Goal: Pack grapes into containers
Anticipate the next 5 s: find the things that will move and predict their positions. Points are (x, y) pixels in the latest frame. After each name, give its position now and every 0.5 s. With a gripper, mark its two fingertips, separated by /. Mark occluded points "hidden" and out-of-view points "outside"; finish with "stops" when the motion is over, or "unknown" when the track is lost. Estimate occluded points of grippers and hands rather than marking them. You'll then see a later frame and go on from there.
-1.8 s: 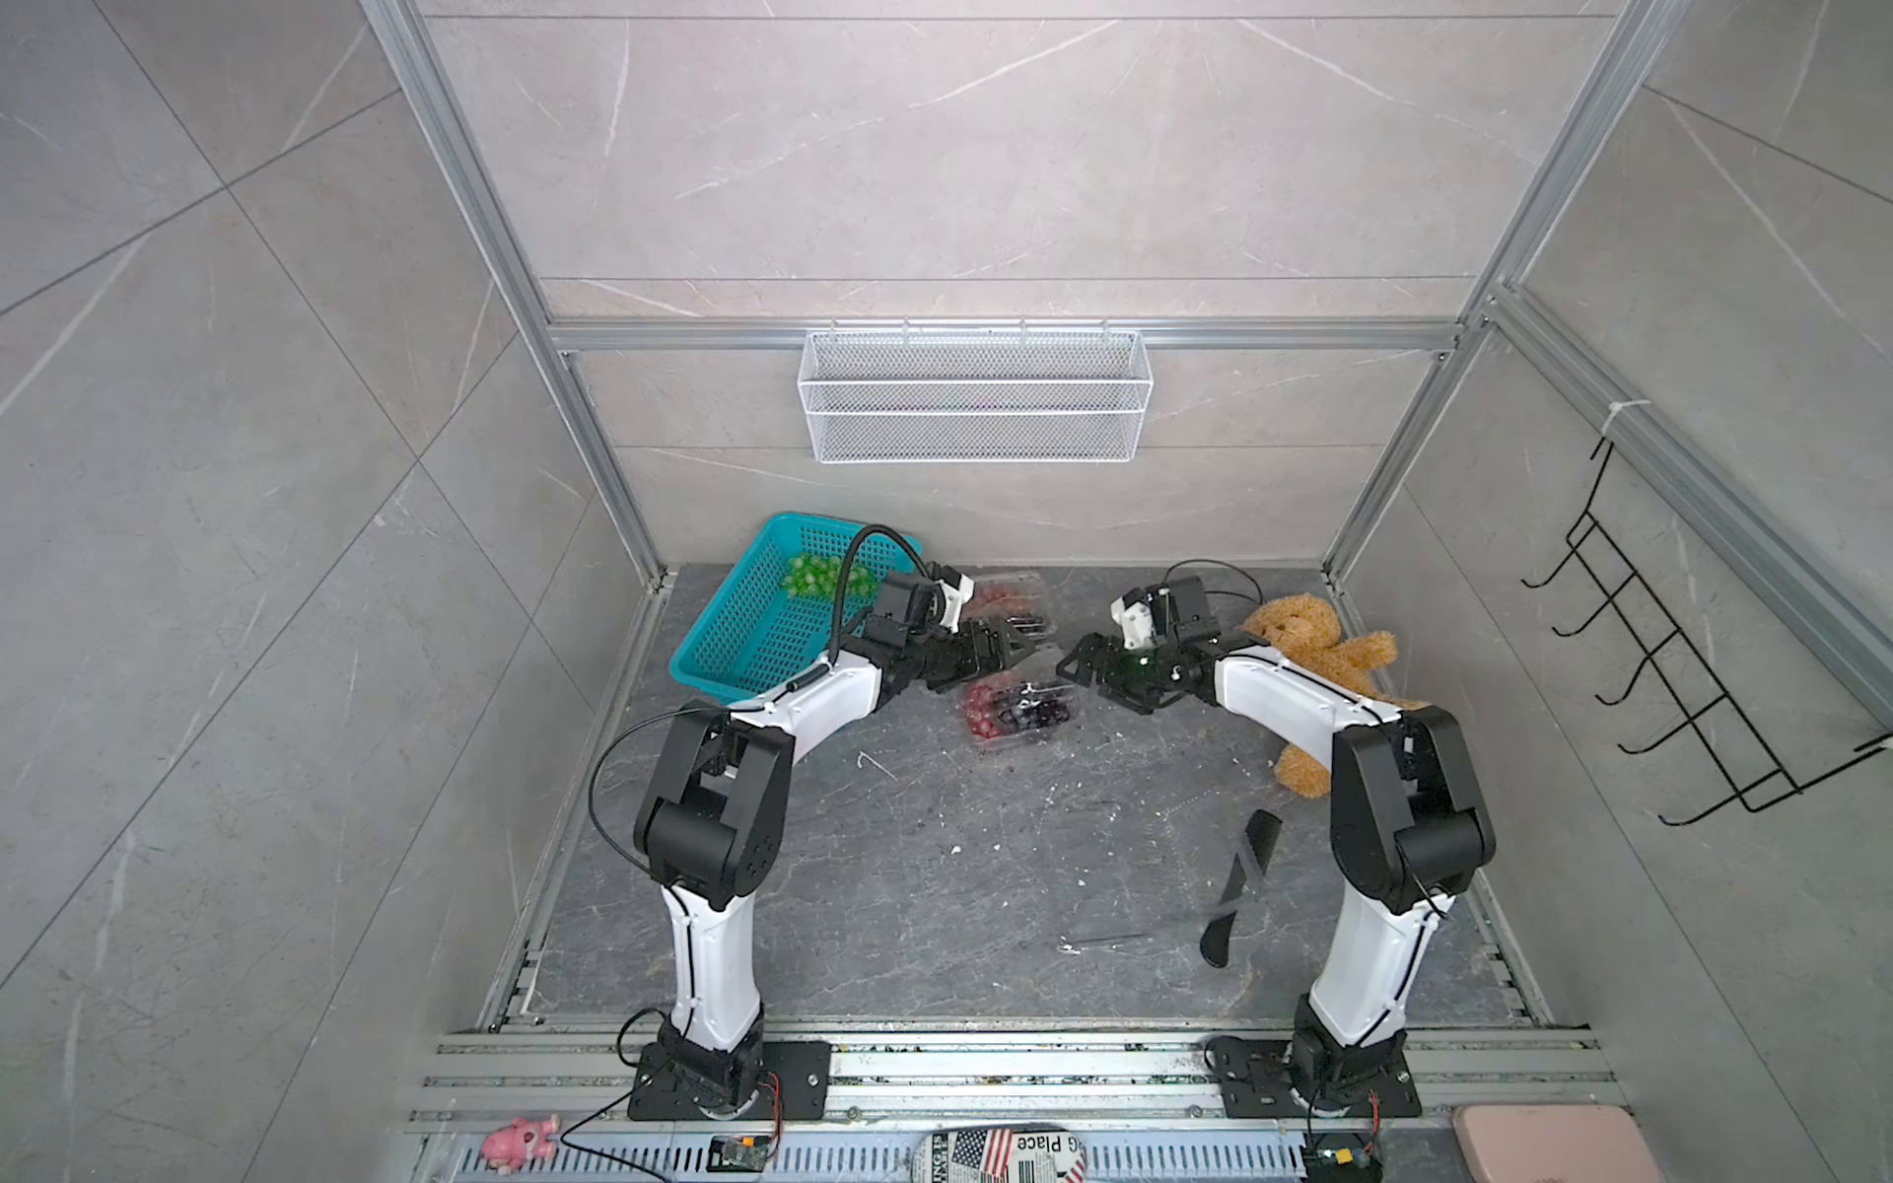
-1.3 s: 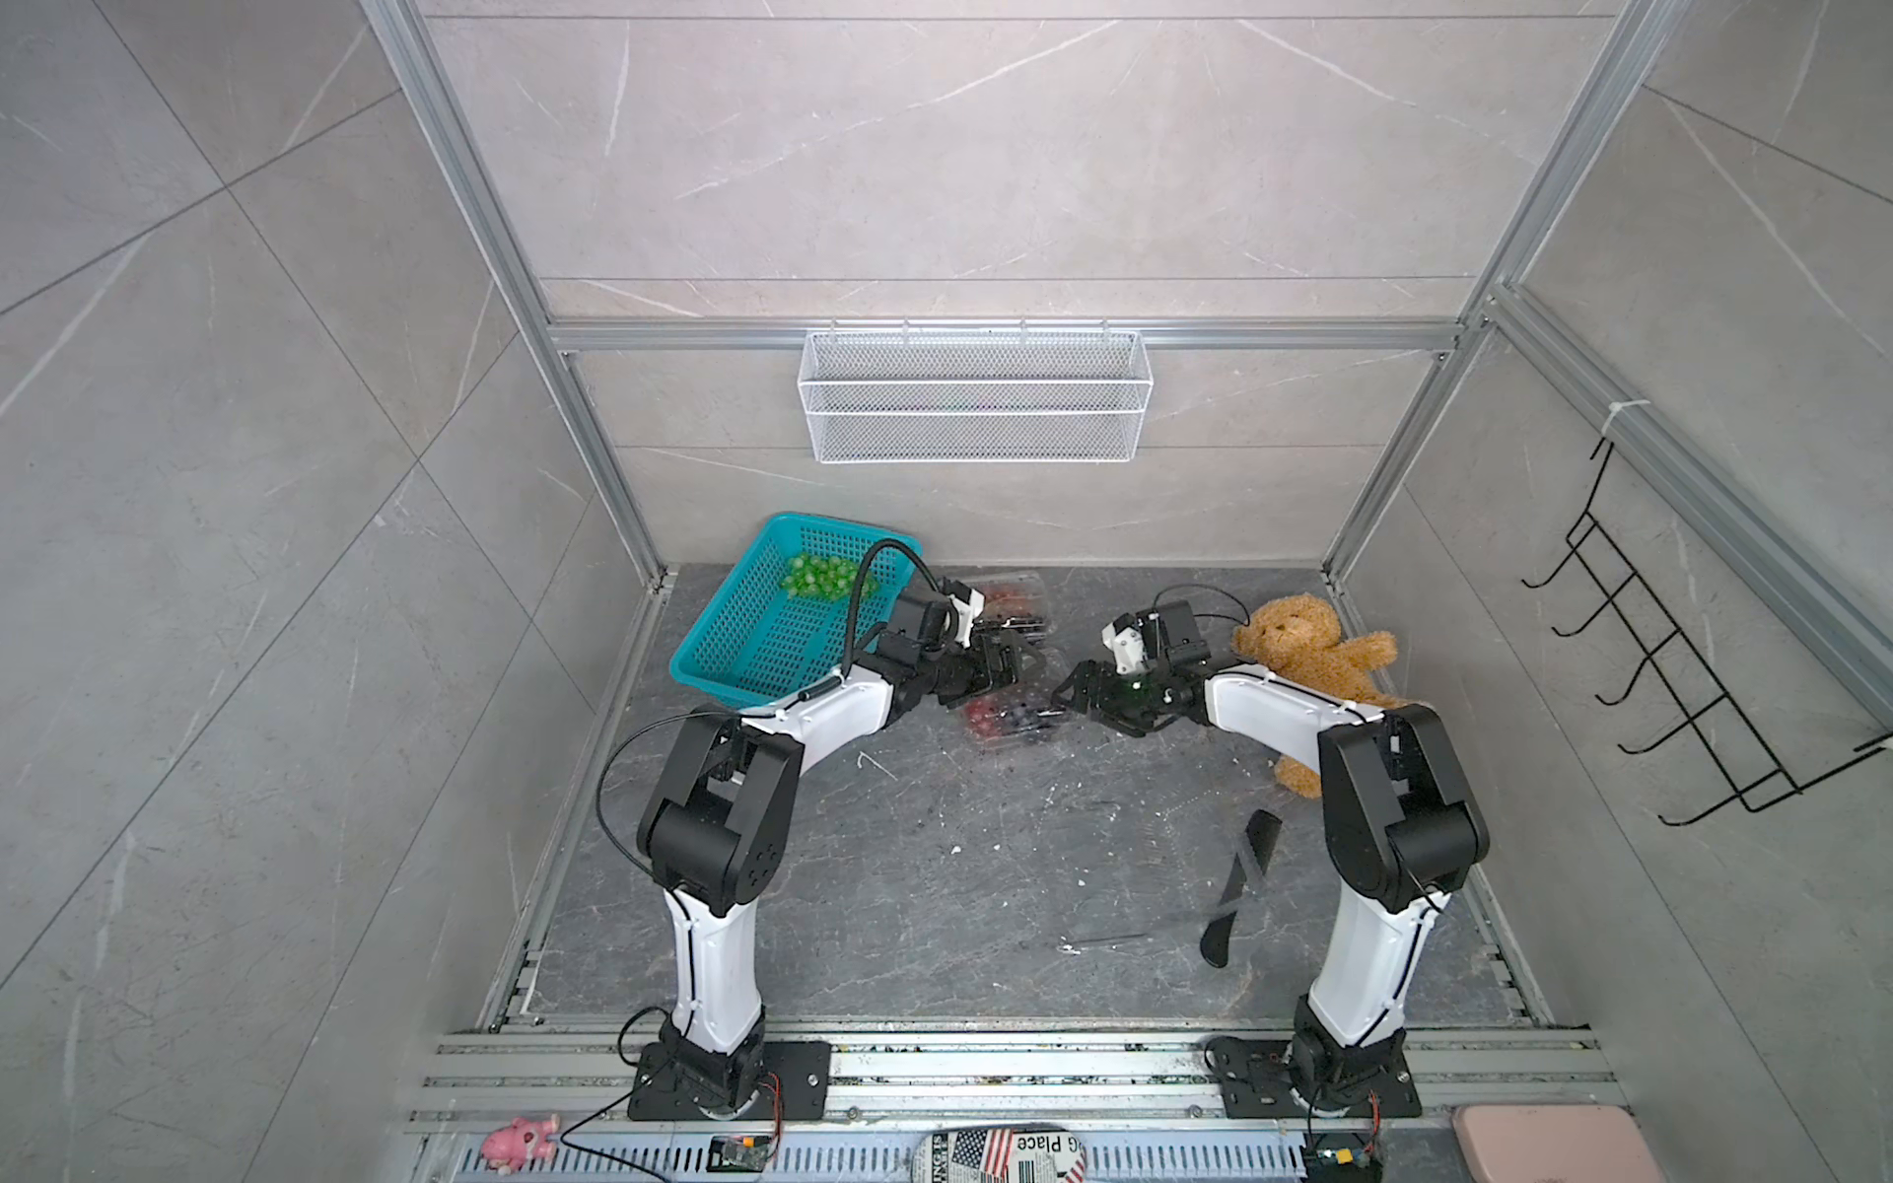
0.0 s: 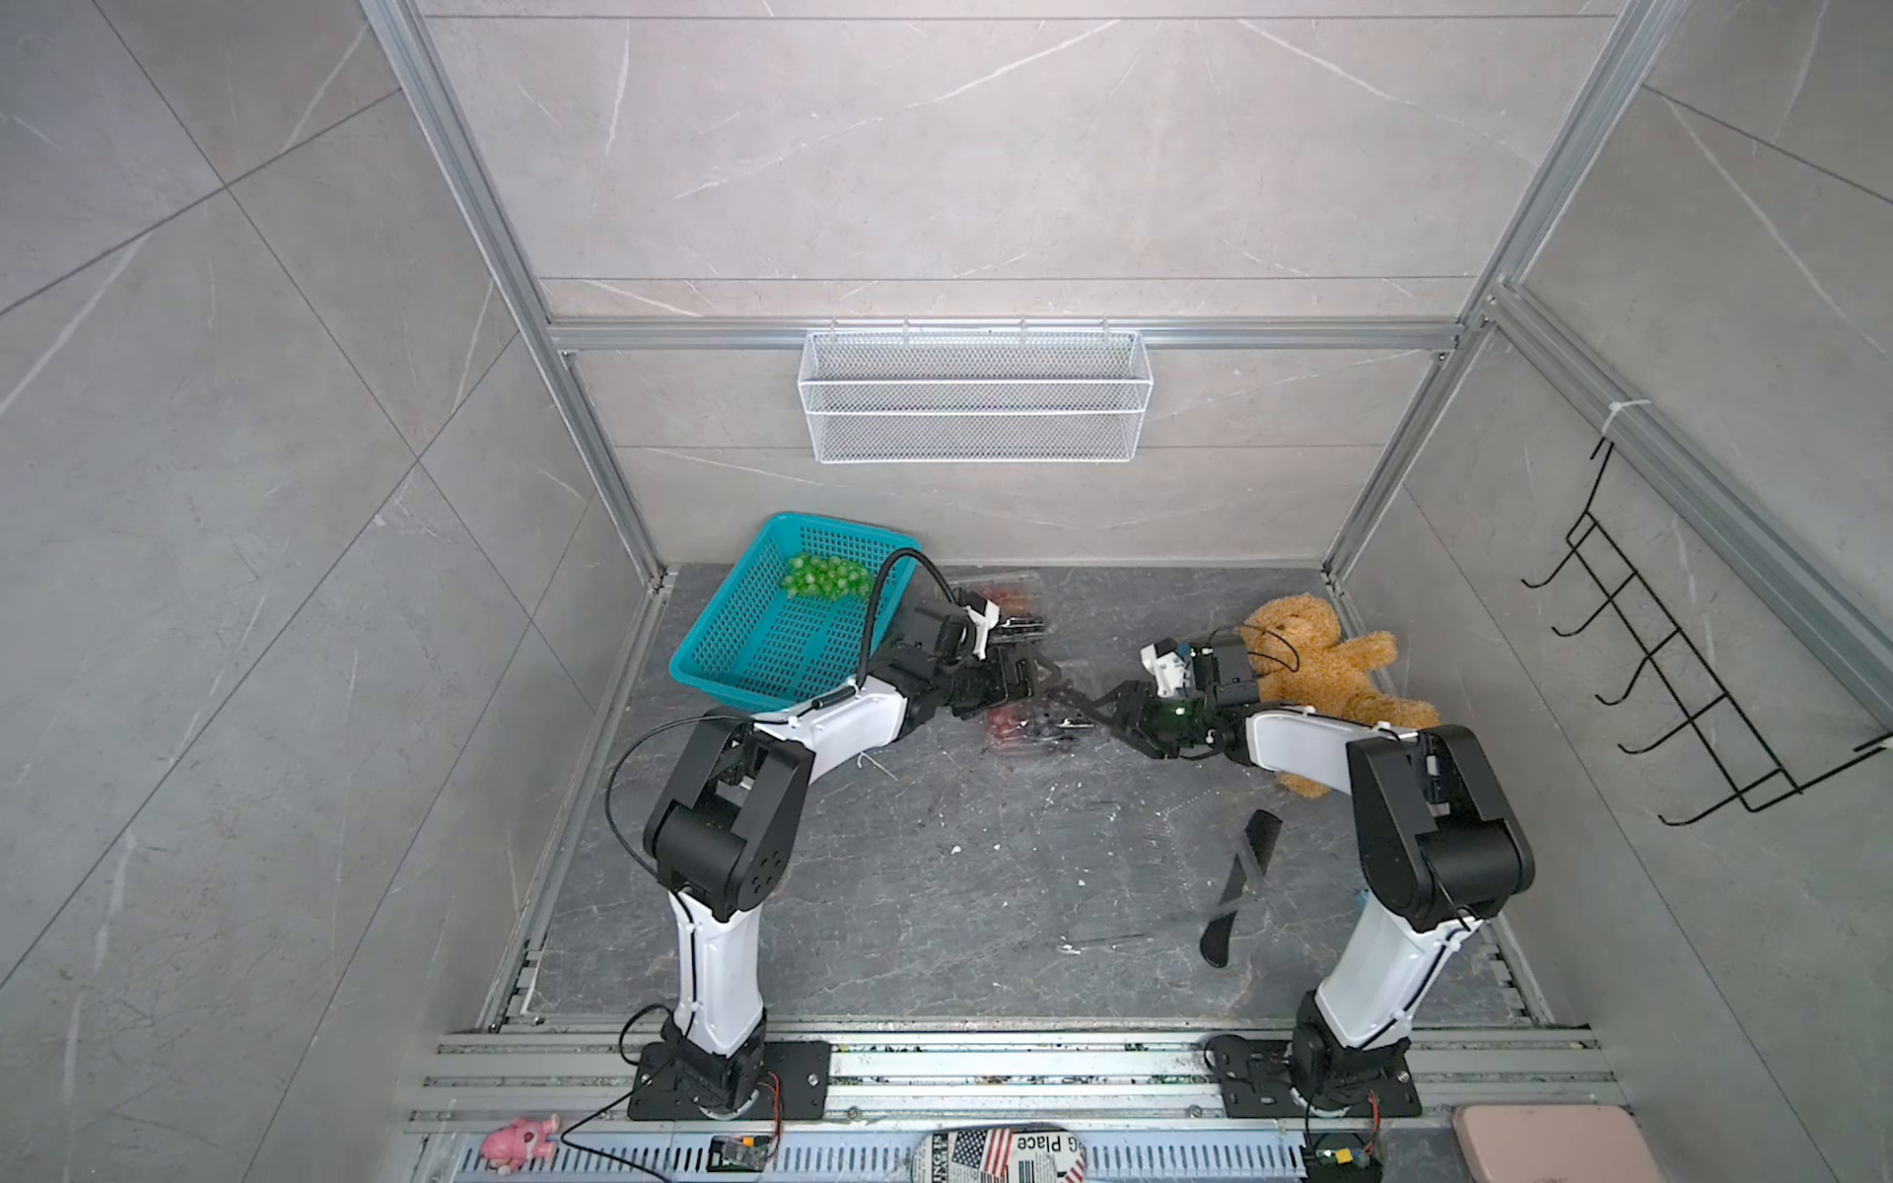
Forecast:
robot's right gripper: (1086, 711)/(1108, 729) (1056, 692)/(1076, 707) (1067, 680)/(1091, 697) (1083, 710)/(1101, 724) (1080, 709)/(1093, 720) (1078, 710)/(1088, 721) (1075, 710)/(1084, 720) stops

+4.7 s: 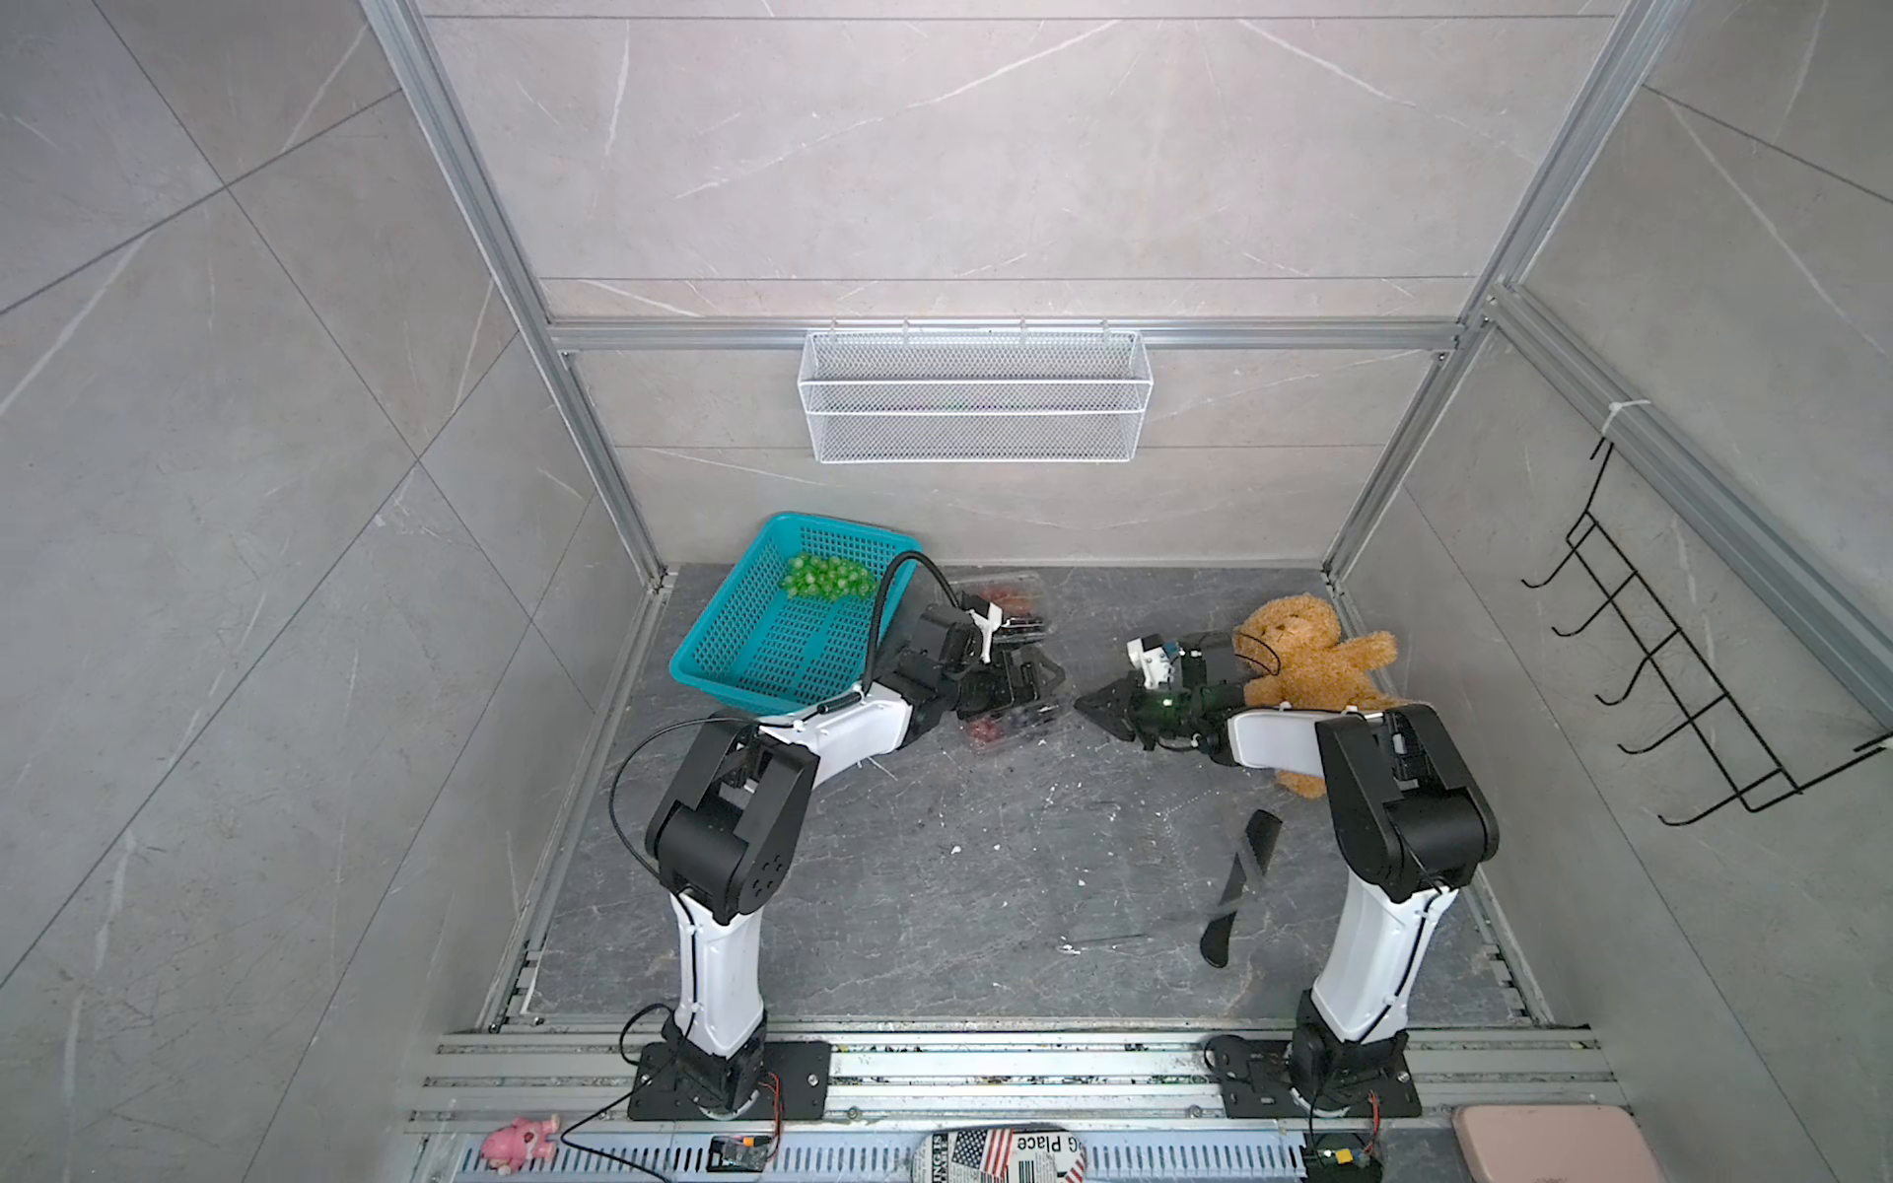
robot's left gripper: (1014, 694)/(1064, 677) (1014, 694)/(1064, 677) (989, 691)/(1045, 675) (941, 717)/(995, 689) (961, 697)/(1013, 668) (965, 683)/(1018, 657) (945, 716)/(990, 689) (953, 743)/(977, 721) (952, 721)/(966, 702) (960, 722)/(970, 709) (968, 726)/(975, 716)
robot's right gripper: (1075, 705)/(1079, 709) (1075, 706)/(1080, 712) (1078, 685)/(1098, 707) (1049, 660)/(1091, 685) (1047, 672)/(1085, 688) (1056, 687)/(1091, 701) stops

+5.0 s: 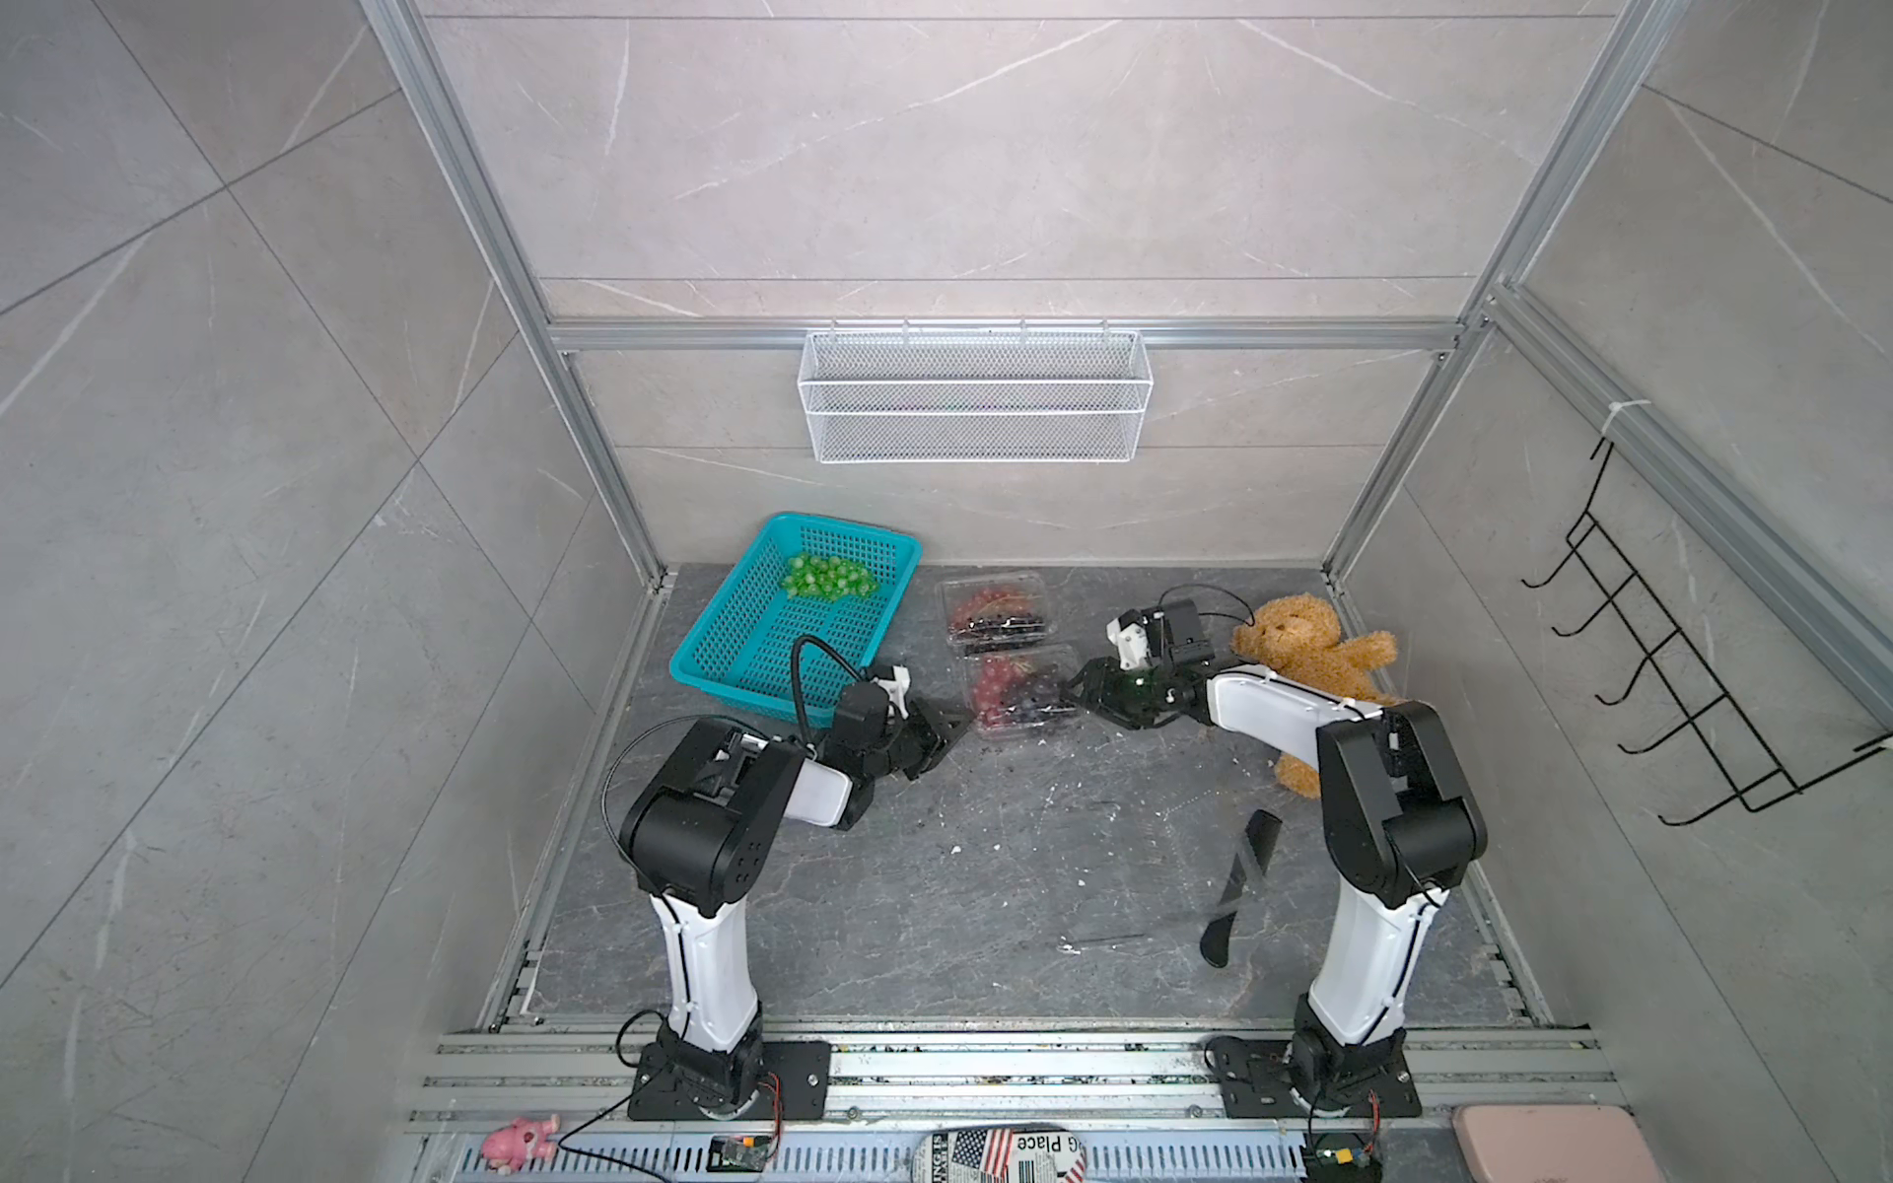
robot's left gripper: (968, 726)/(975, 716) (973, 730)/(978, 723) (973, 742)/(978, 735) (977, 738)/(981, 731) (977, 734)/(981, 729) (977, 730)/(978, 729) (955, 742)/(974, 724) (932, 723)/(975, 687) (941, 701)/(984, 666) (952, 684)/(994, 648) (956, 674)/(999, 638)

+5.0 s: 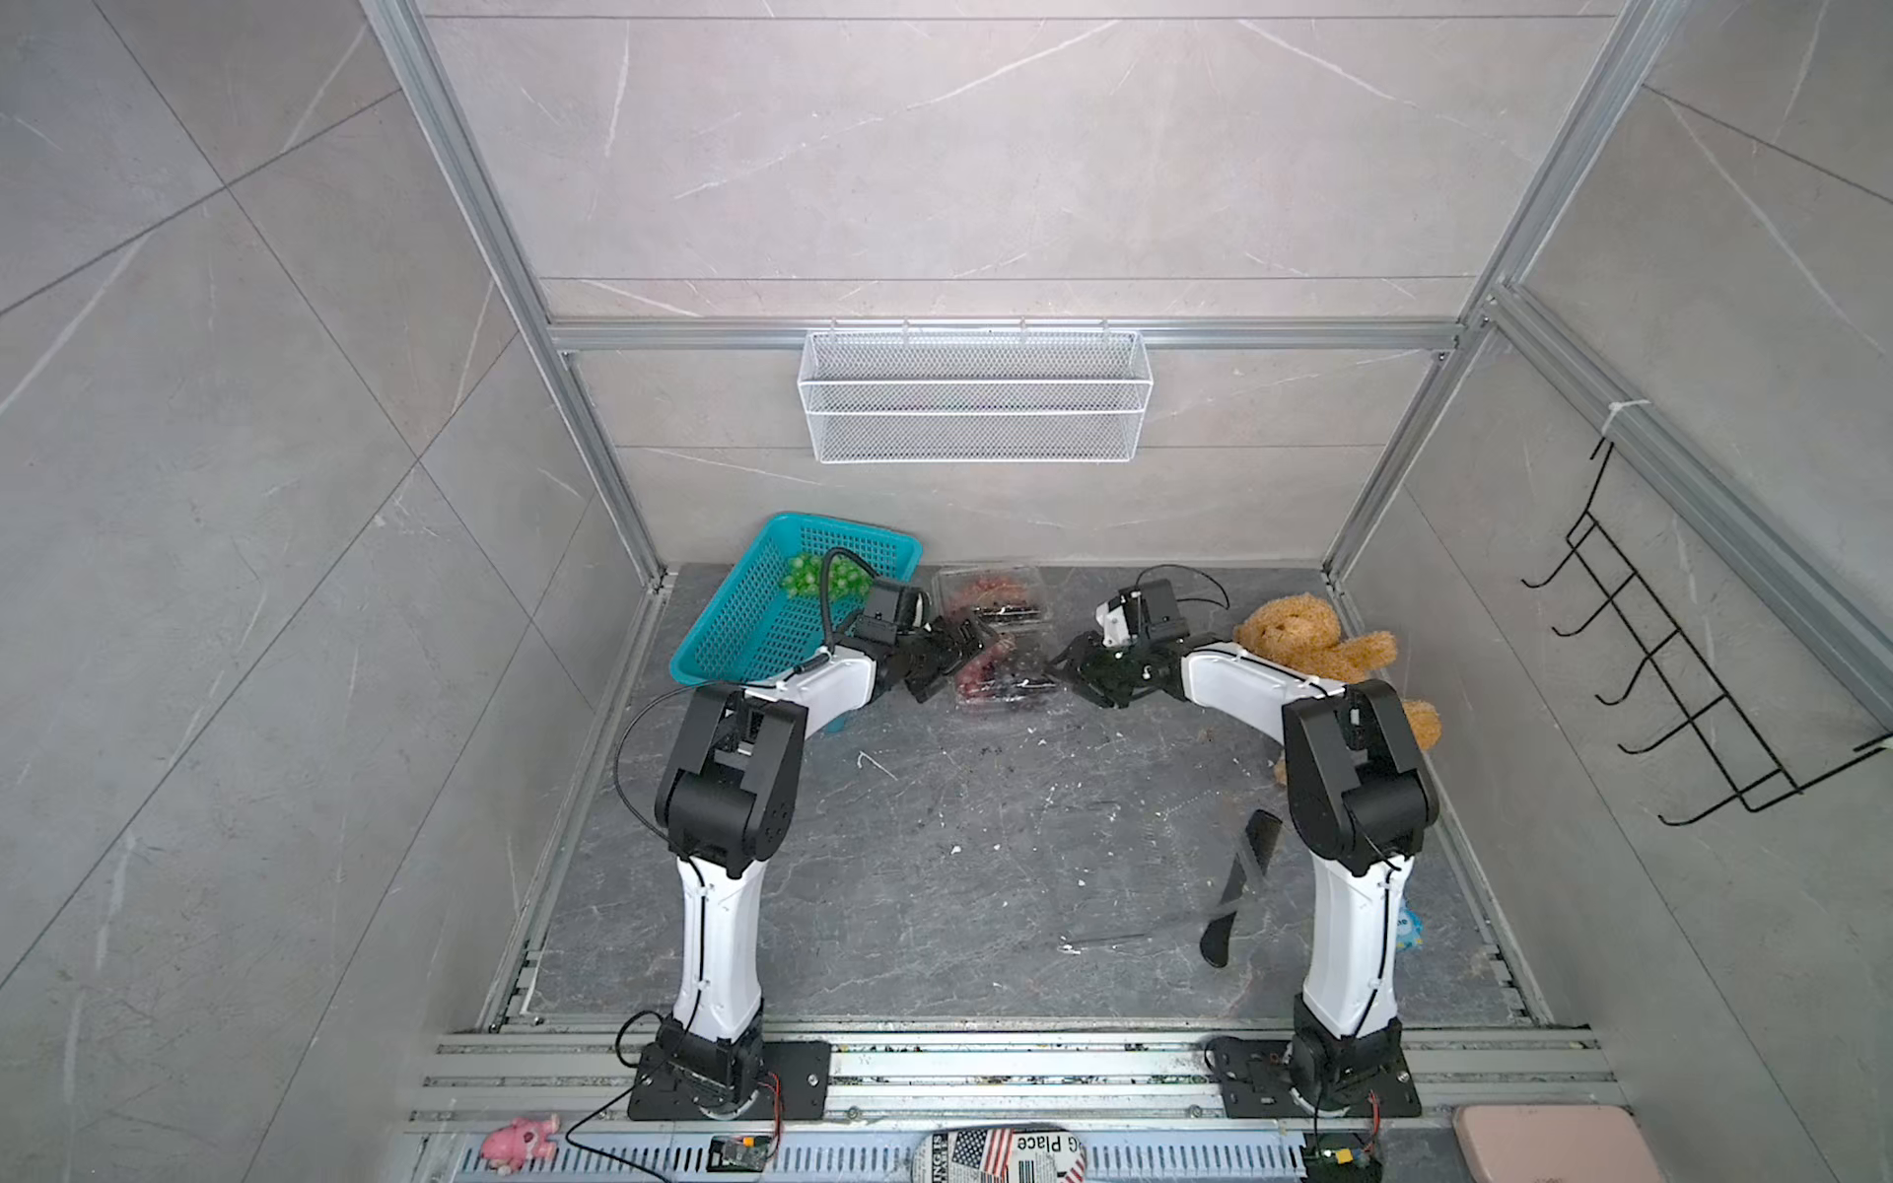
clear plastic clamshell container: hidden hidden hidden hidden hidden (1083, 781) (1070, 729) (1054, 716) (1043, 726) (1041, 740) (1043, 741)
robot's left gripper: (956, 675)/(999, 639) (949, 688)/(996, 655) (931, 677)/(984, 648) (1009, 703)/(1080, 708) (1009, 743)/(1083, 763) (951, 709)/(1031, 722) (923, 693)/(1003, 689) (917, 718)/(989, 702) (920, 729)/(987, 710) stops
robot's right gripper: (1047, 669)/(1067, 684) (1051, 664)/(1083, 687) (1081, 641)/(1136, 666) (1168, 742)/(1226, 758) (1208, 813)/(1234, 819) (1184, 784)/(1190, 786) (1151, 726)/(1155, 729) (1112, 751)/(1115, 756) (1090, 786)/(1098, 802) (1082, 766)/(1114, 826) (1100, 750)/(1158, 802)

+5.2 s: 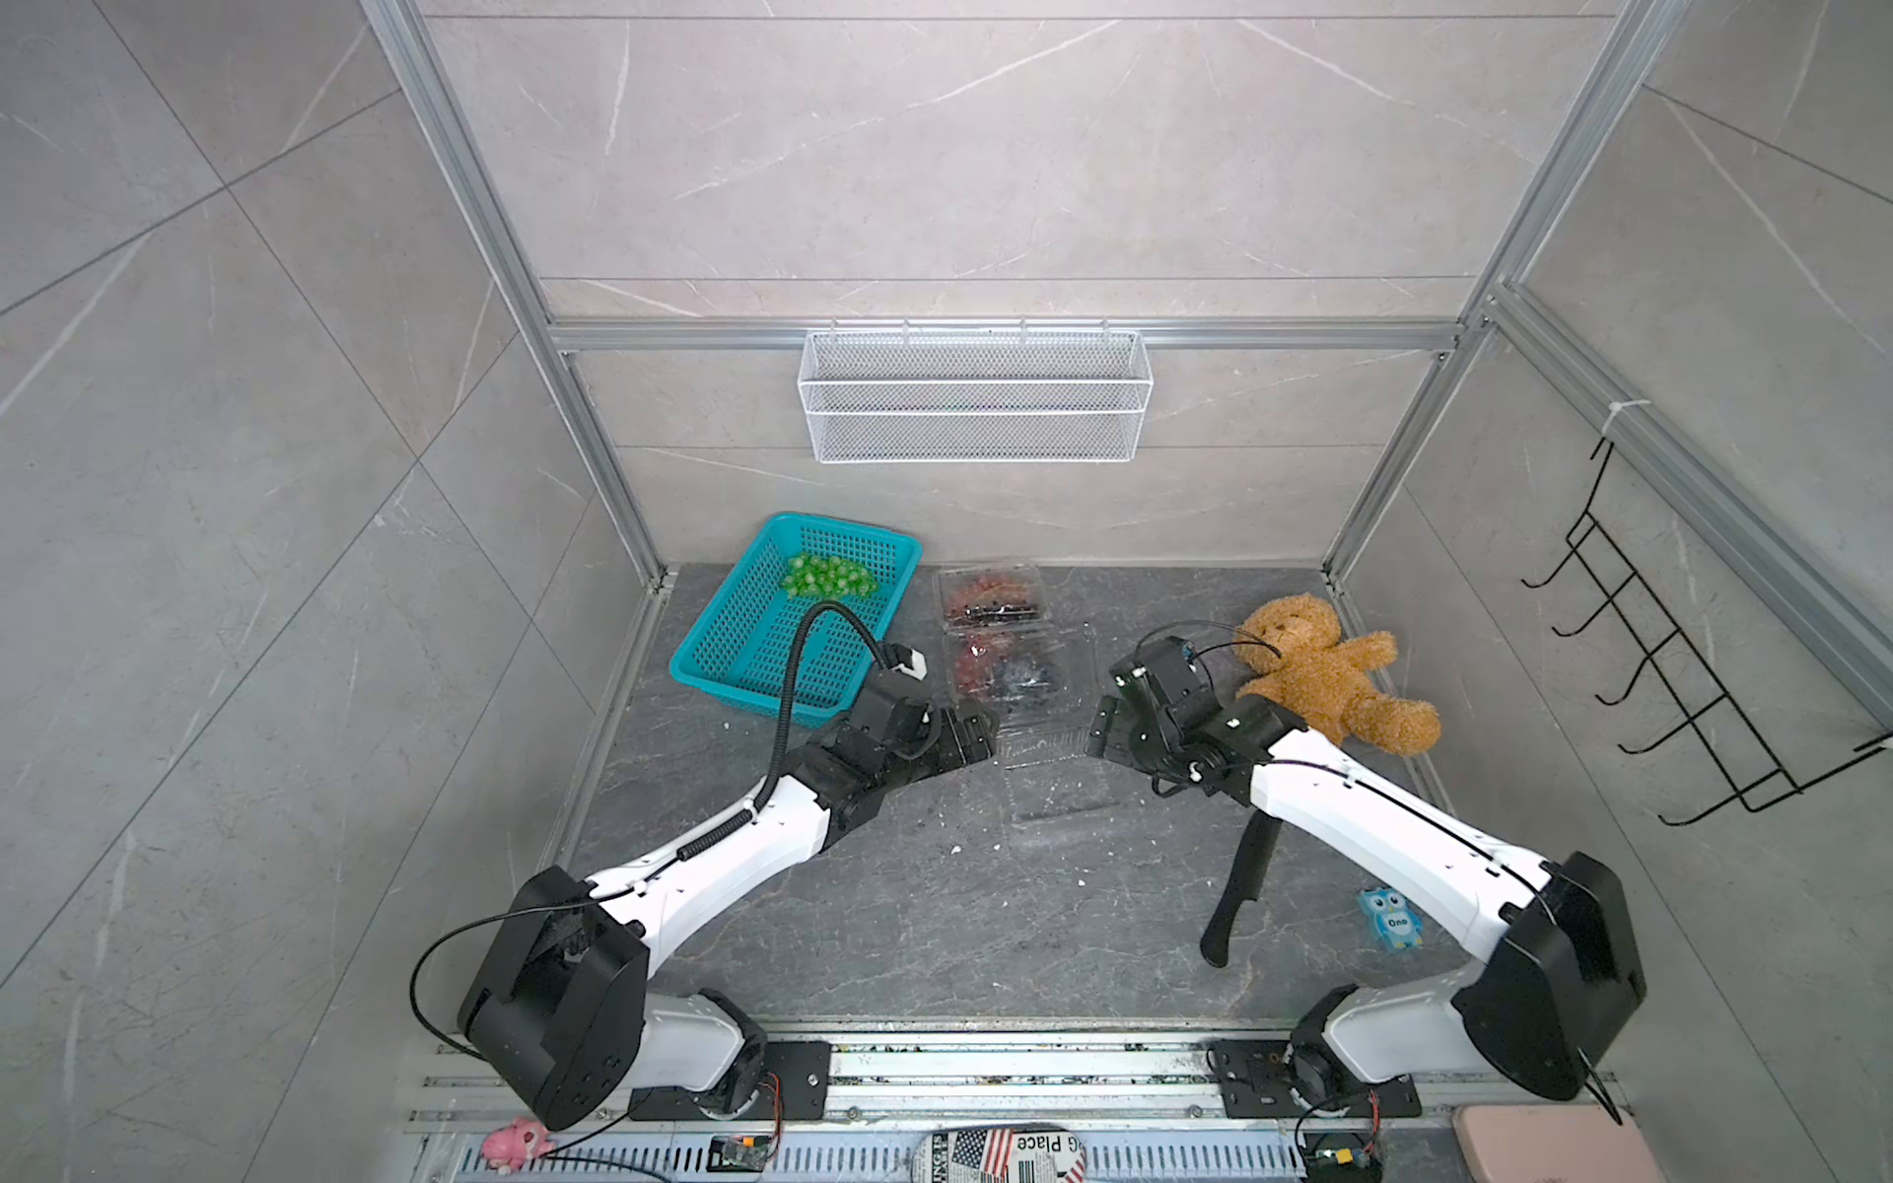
robot's left gripper: (932, 741)/(995, 720) (955, 749)/(1014, 727) (948, 751)/(1005, 726) (928, 752)/(983, 724) (913, 745)/(970, 713) (818, 647)/(871, 598) (788, 630)/(825, 579) (809, 613)/(832, 567) (818, 594)/(829, 567) (826, 588)/(830, 577) (825, 598)/(830, 588)
robot's right gripper: (1095, 729)/(1159, 748) (1112, 762)/(1151, 761) (1100, 768)/(1117, 768) (1069, 772)/(1088, 772) (1049, 757)/(1114, 758) (1036, 675)/(1101, 675) (992, 627)/(1053, 627) (971, 629)/(1029, 626) stops

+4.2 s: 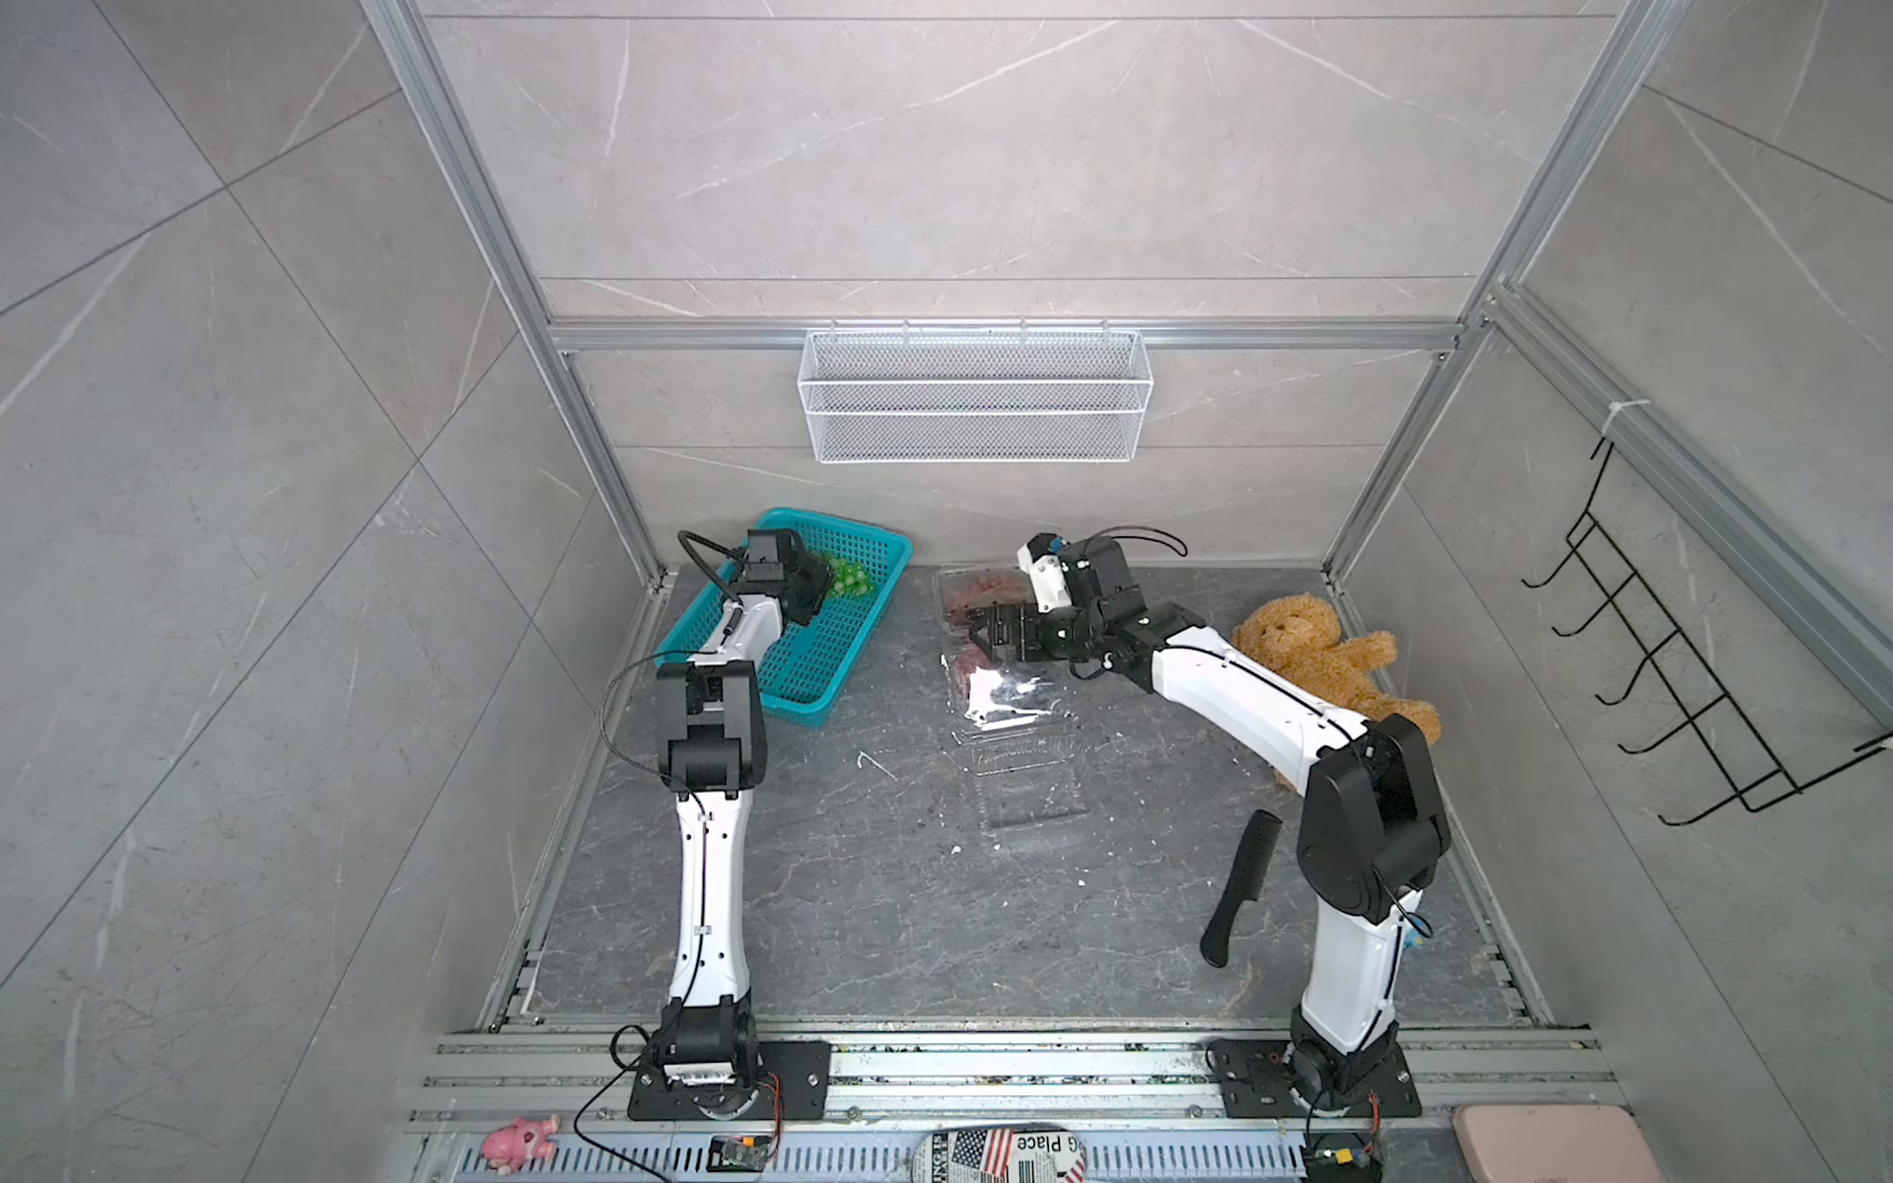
green grape bunch: (831, 577) (831, 579) (831, 581) (859, 606) (920, 657) (978, 707) (1008, 748) (1034, 781) stops
robot's left gripper: (823, 588)/(829, 572) (827, 592)/(831, 582) (819, 588)/(824, 577) (814, 590)/(820, 579) (845, 603)/(853, 593) (953, 698)/(964, 690) (1002, 747)/(1015, 740) (1012, 767)/(1024, 760) (1021, 759)/(1046, 744) (996, 761)/(1055, 730) (920, 702)/(983, 671)
robot's right gripper: (971, 634)/(1028, 631) (971, 634)/(1028, 631) (974, 642)/(1032, 639) (986, 643)/(1044, 645) (1017, 683)/(1079, 689) (1071, 721)/(1134, 730) (1083, 745)/(1148, 754) (1088, 747)/(1152, 757) (1088, 754)/(1152, 764) (1091, 764)/(1136, 771) (1090, 788)/(1112, 792)

